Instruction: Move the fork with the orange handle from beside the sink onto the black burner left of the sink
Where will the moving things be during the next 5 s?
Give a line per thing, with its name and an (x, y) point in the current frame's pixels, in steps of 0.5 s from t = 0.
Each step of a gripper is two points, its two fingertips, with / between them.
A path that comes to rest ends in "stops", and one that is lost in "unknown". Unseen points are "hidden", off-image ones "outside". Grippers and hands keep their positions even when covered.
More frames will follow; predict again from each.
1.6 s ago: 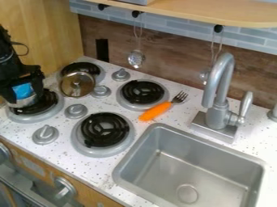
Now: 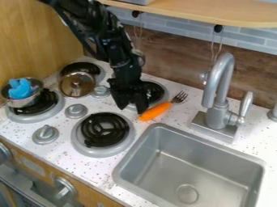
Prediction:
fork with orange handle: (162, 108) (162, 108) (163, 108) (167, 108) (167, 112) (167, 118) (153, 117) (121, 111) (92, 107) (91, 117) (89, 129)
black robot gripper: (122, 109)/(142, 113) (133, 112)/(152, 116) (144, 114)/(159, 118) (155, 114)/(163, 119) (156, 116)/(163, 123) (154, 122)/(161, 129) (140, 120)/(147, 128) (109, 115)/(116, 123) (81, 110)/(88, 118) (79, 121)/(86, 129) (77, 133)/(84, 141)

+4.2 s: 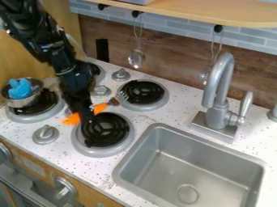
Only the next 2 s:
fork with orange handle: (92, 111) (90, 122) (89, 129) stops
black robot gripper: (80, 114)/(87, 122) (78, 126)/(86, 134) (75, 131)/(84, 139) (72, 125)/(84, 133) (69, 119)/(84, 128)

